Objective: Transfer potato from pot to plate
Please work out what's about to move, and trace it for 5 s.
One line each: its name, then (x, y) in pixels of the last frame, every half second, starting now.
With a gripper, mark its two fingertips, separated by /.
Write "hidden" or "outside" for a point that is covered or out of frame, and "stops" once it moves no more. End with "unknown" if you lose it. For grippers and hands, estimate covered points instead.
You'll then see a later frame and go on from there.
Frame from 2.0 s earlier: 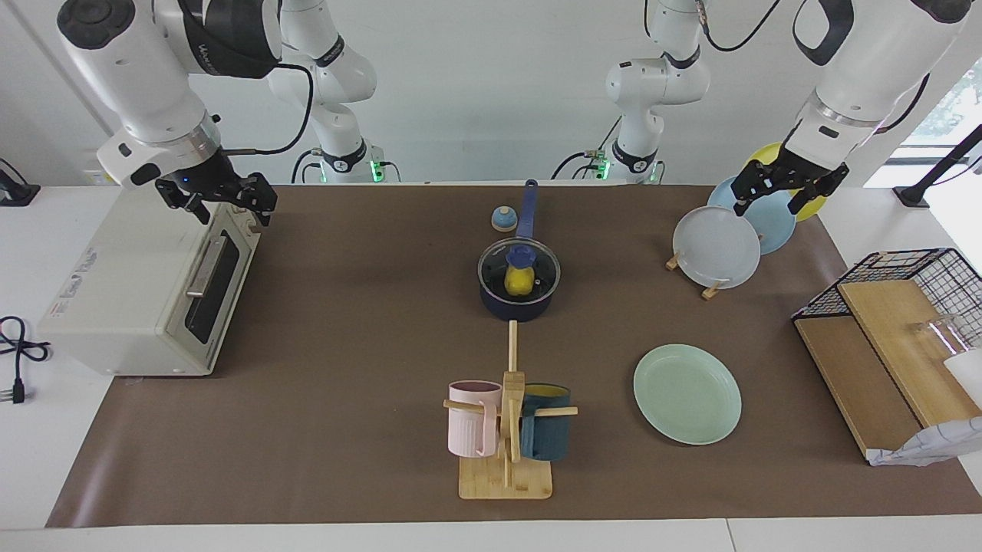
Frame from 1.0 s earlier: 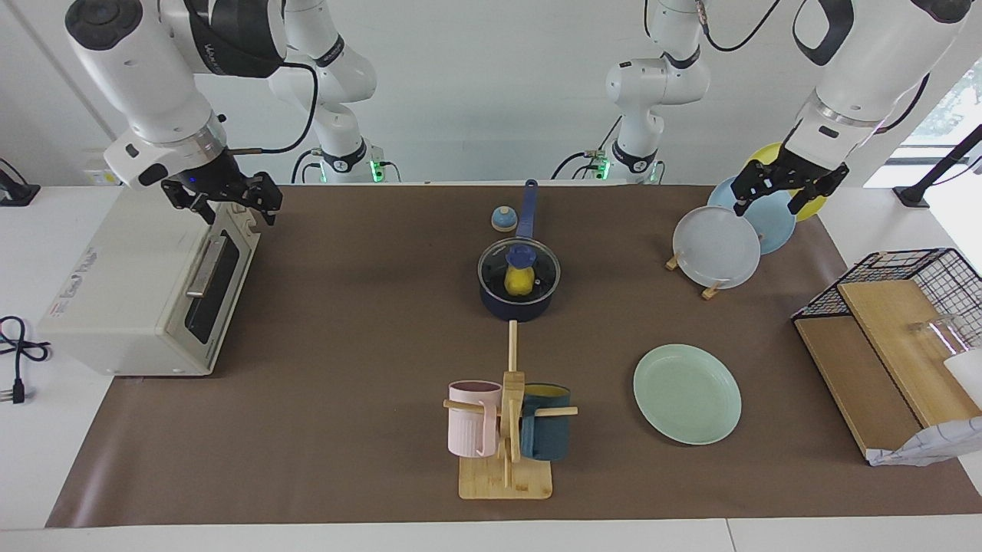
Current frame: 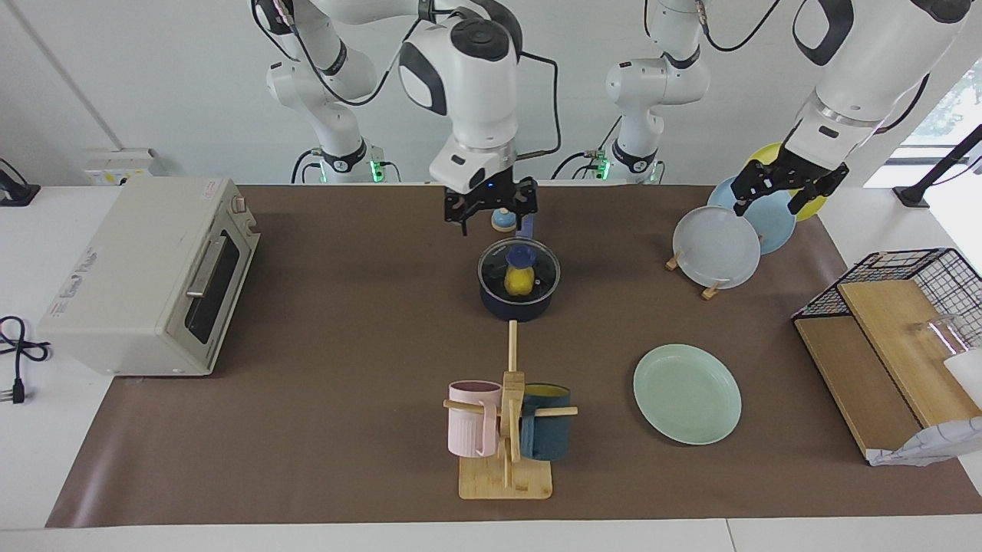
glass lid with blue knob: (519, 268) (519, 268) (519, 268) (520, 268) (520, 267) (454, 282) (357, 304) (334, 325) stops
robot's left gripper: (742, 212)/(792, 210) (742, 212)/(792, 210) (742, 212)/(792, 210) (742, 212)/(792, 210) (742, 212)/(792, 210) (742, 212)/(792, 210) (741, 212)/(791, 210) (737, 212)/(787, 210) (675, 212)/(725, 210) (543, 242)/(587, 240) (504, 264)/(545, 263)
robot's right gripper: (466, 233)/(515, 228) (505, 253)/(549, 247) (506, 263)/(547, 256) (507, 266)/(539, 261) (506, 266)/(534, 262) (442, 276)/(473, 271) (334, 301)/(366, 292) (316, 324)/(346, 314) (314, 323)/(344, 314) (302, 317)/(346, 304) (252, 249)/(306, 241)

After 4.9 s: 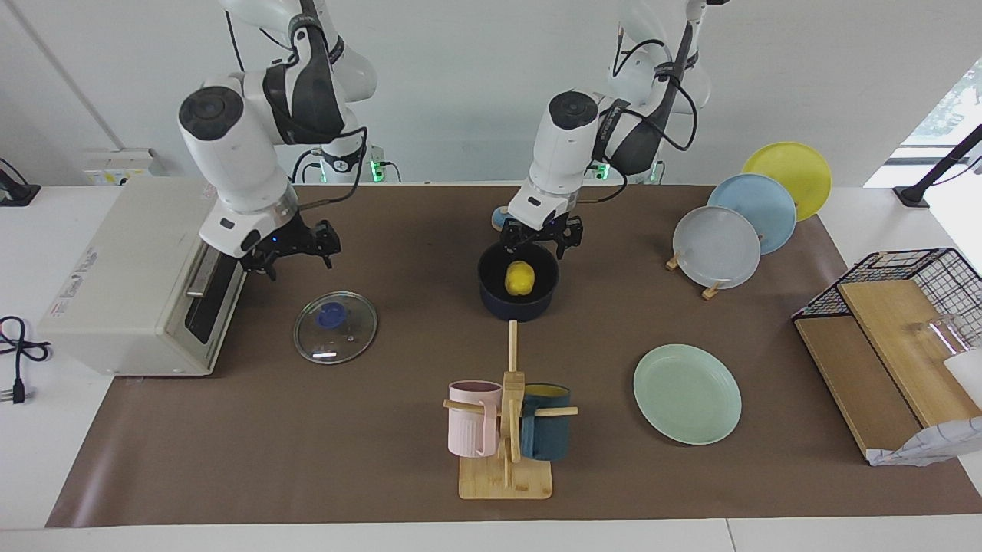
yellow potato: (520, 278) (520, 278) (520, 278) (520, 278) (517, 281) (531, 276) (654, 278) (698, 382) (693, 391) stops
robot's left gripper: (507, 263)/(548, 262) (500, 266)/(540, 265) (500, 276)/(538, 274) (498, 278)/(534, 277) (503, 280)/(529, 280) (548, 265)/(577, 263) (679, 304)/(709, 300) (686, 378)/(715, 374) (680, 389)/(709, 385) (677, 388)/(715, 384) (726, 329)/(773, 323)
robot's right gripper: (260, 258)/(313, 249) (239, 215)/(294, 212) (225, 223)/(279, 222) (218, 224)/(273, 224) stops

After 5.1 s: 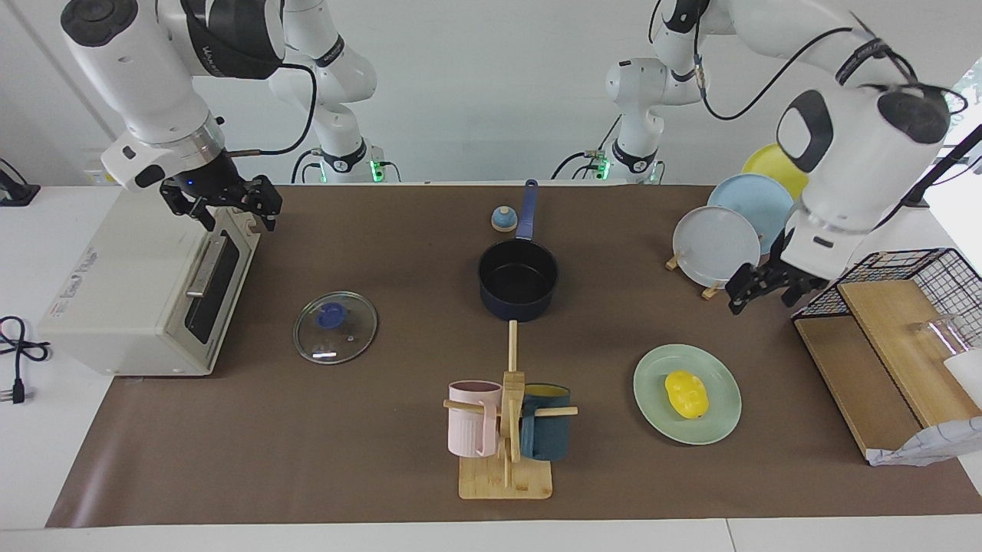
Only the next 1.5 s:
robot's left gripper: (738, 309)/(787, 302) (750, 199)/(800, 194) (723, 214)/(771, 209) (728, 202)/(777, 198)

